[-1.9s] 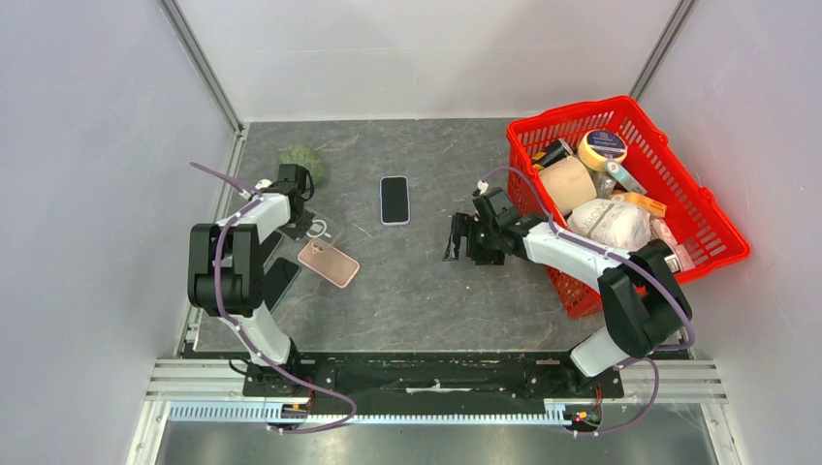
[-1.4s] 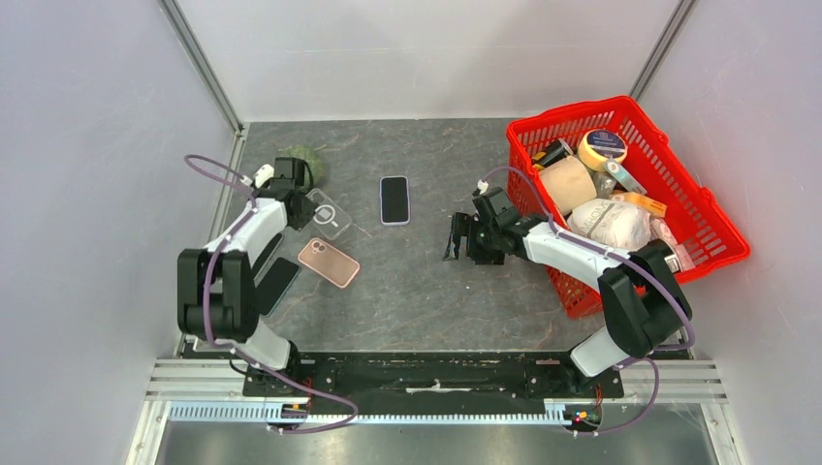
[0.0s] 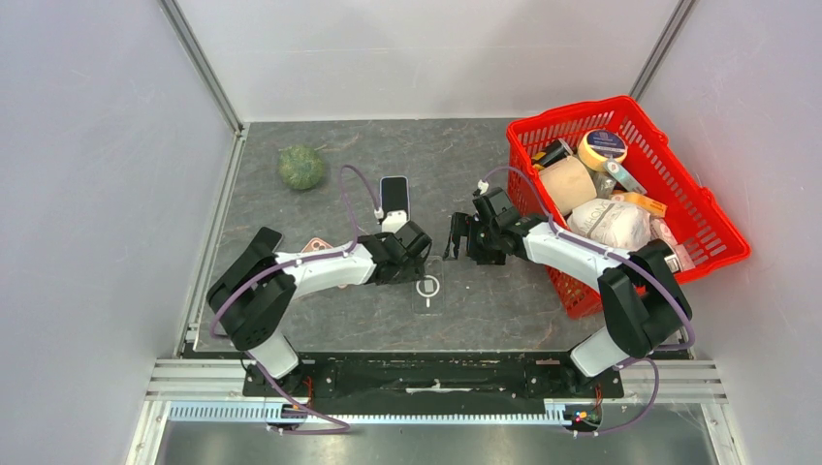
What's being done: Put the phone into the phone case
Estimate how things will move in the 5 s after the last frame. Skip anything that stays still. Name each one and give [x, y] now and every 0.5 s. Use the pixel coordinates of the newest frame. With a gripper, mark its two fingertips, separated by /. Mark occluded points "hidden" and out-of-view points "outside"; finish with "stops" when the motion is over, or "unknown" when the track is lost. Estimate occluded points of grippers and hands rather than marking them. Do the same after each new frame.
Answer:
black phone: hidden [274, 285] [274, 285] [274, 285] [275, 286] [281, 288] [295, 283] [311, 276] [315, 275] stops
robot's left gripper: [393, 276]/[417, 273] [320, 251]/[342, 234] [261, 291]/[270, 265] [243, 316]/[241, 289] [240, 302]/[239, 296] [253, 306]/[253, 302] [276, 289]/[277, 286] [297, 284]/[298, 281] [292, 291]/[309, 269] [304, 284]/[325, 266] [307, 277]/[329, 261]

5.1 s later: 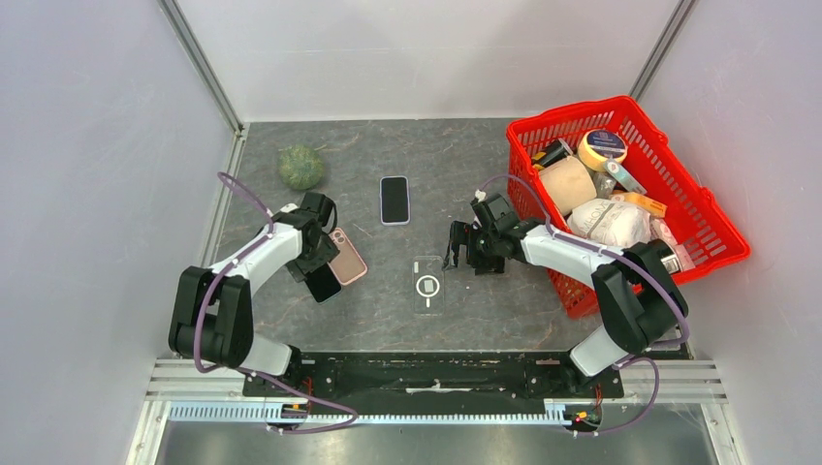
black phone: [317, 274] [317, 274] [317, 274] [322, 270] [321, 272] [316, 279] [316, 279] [319, 281] [325, 285] [333, 287] [353, 285]
robot's left gripper: [305, 277]/[327, 261] [304, 280]/[324, 266] [308, 278]/[328, 264] [310, 276]/[334, 260] [308, 279]/[332, 263] [302, 285]/[329, 267] [301, 286]/[330, 268] [305, 287]/[330, 270] [309, 288]/[330, 272] [325, 292]/[347, 277] [345, 291]/[368, 276]
robot's right gripper: [444, 267]/[474, 271] [445, 267]/[474, 272] [445, 267]/[474, 272] [445, 267]/[474, 272] [445, 268]/[475, 272] [445, 267]/[474, 271] [445, 267]/[474, 271] [445, 267]/[474, 271] [440, 267]/[468, 271] [401, 275]/[422, 273] [381, 287]/[397, 286]

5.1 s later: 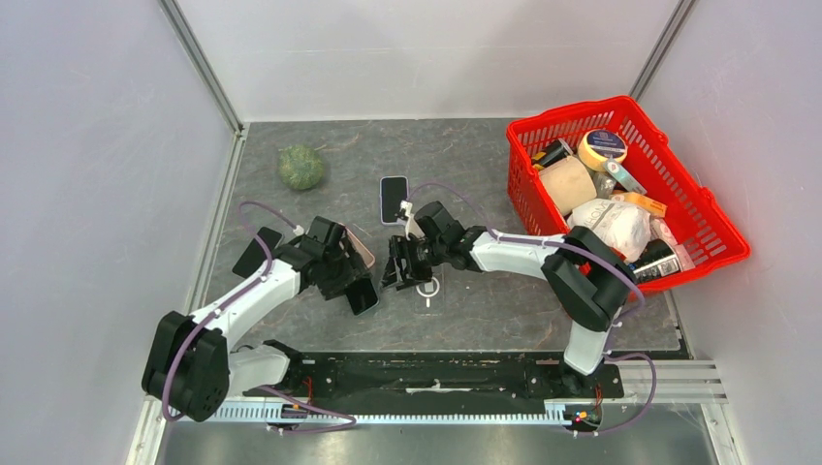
black phone: [356, 285] [367, 280] [390, 268] [417, 254] [434, 269] [431, 279] [423, 279] [428, 281] stops
robot's left gripper: [347, 290]/[369, 275] [360, 283]/[383, 269] [365, 280]/[387, 264] [369, 251]/[393, 238] [396, 277]/[400, 276] [408, 291]/[408, 291] stops
robot's right gripper: [380, 288]/[396, 287] [377, 287]/[387, 287] [384, 283]/[384, 283] [421, 266]/[421, 266] [445, 288]/[445, 288] [439, 293]/[439, 293] [427, 294]/[427, 294] [432, 296]/[441, 297] [436, 291]/[452, 291] [441, 301]/[446, 300] [445, 302]/[445, 302]

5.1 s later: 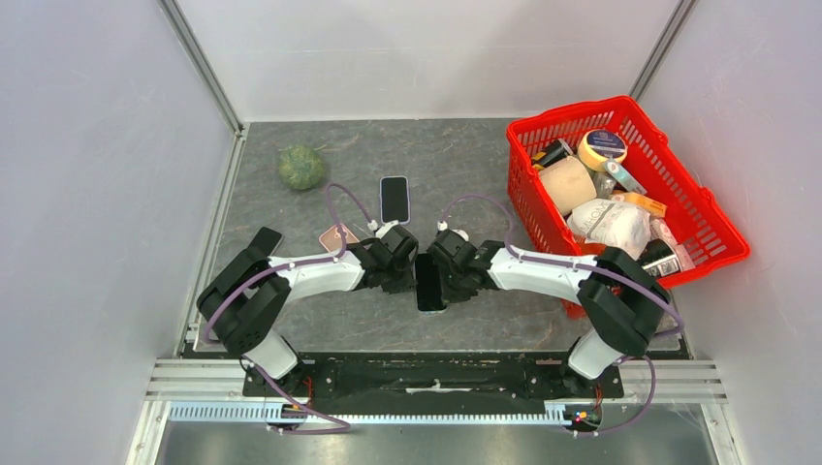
clear phone case with white ring: [430, 283] [430, 283] [432, 282] [433, 281] [433, 281] [433, 281] hidden hidden hidden [408, 262] [407, 271]
black phone: [430, 281] [430, 281] [432, 281] [433, 281] [433, 281] [433, 281] hidden hidden hidden [408, 262] [407, 271]
robot's left gripper: [413, 287]/[413, 287] [408, 274]/[408, 274] [413, 268]/[413, 268] [415, 267]/[415, 267] [415, 267]/[415, 267] [427, 269]/[432, 268] [462, 292]/[466, 292] [434, 299]/[438, 299] [385, 291]/[389, 290] [373, 292]/[377, 290] [368, 283]/[381, 276]
robot's right gripper: [445, 302]/[445, 302] [439, 274]/[454, 273] [438, 266]/[449, 266] [442, 273]/[446, 273] [445, 274]/[445, 274] [458, 256]/[473, 257] [471, 250]/[486, 252] [458, 251]/[474, 253] [429, 241]/[454, 242] [419, 234]/[444, 234] [416, 252]/[440, 251]

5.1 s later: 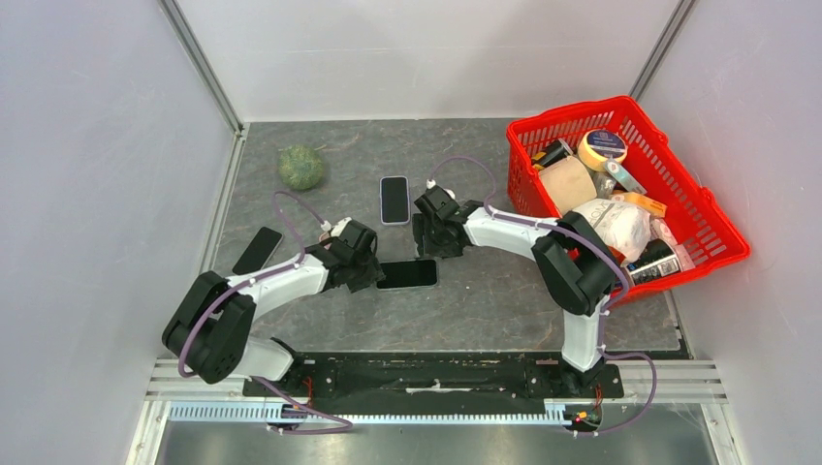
clear phone case with white ring: [407, 274] [407, 274] [407, 274] [407, 274] [407, 274] [407, 274] [407, 274] [407, 274] [407, 276] [407, 290] [408, 296]
black phone: [407, 274] [407, 274] [407, 274] [407, 274] [407, 274] [407, 274] [407, 274] [407, 274] [407, 276] [407, 290] [408, 296]
robot's left gripper: [370, 283]/[383, 276] [375, 279]/[385, 275] [376, 279]/[385, 275] [376, 278]/[385, 275] [377, 278]/[385, 275] [377, 278]/[384, 275] [376, 277]/[384, 275] [383, 277]/[393, 275] [395, 296]/[399, 295] [379, 299]/[383, 298] [387, 288]/[394, 287]
robot's right gripper: [418, 257]/[442, 256] [437, 261]/[456, 263] [433, 277]/[441, 278] [434, 280]/[435, 280] [435, 280]/[435, 280] [435, 282]/[435, 282] [434, 280]/[434, 280] [424, 234]/[431, 234] [424, 248]/[430, 248] [425, 290]/[429, 289] [434, 300]/[445, 299]

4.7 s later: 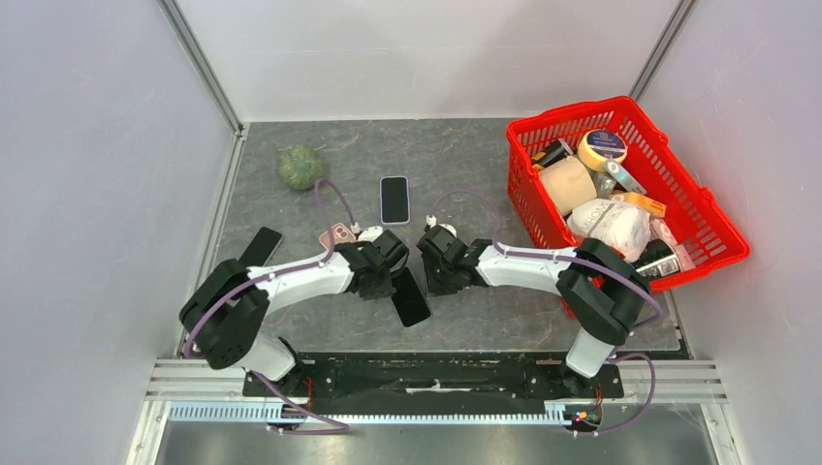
clear phone case with white ring: [407, 297] [409, 296] [411, 296] [411, 295] [411, 295] [411, 295] [411, 295] [411, 295] [428, 263] [435, 208] [431, 197]
black phone: [407, 297] [409, 296] [411, 296] [411, 295] [411, 295] [411, 295] [411, 295] [411, 295] [428, 263] [435, 208] [431, 197]
robot's left gripper: [379, 295]/[386, 293] [386, 291]/[393, 290] [391, 294]/[398, 293] [393, 295]/[399, 294] [381, 295]/[406, 290] [396, 288]/[427, 287] [395, 288]/[427, 290] [398, 289]/[427, 291] [412, 263]/[440, 264] [423, 197]/[450, 197] [417, 195]/[444, 196]
robot's right gripper: [426, 294]/[432, 293] [432, 302]/[443, 301] [423, 314]/[431, 313] [426, 315]/[429, 315] [425, 302]/[446, 298] [438, 271]/[470, 270] [448, 273]/[481, 272] [452, 268]/[486, 268] [457, 263]/[491, 264] stops

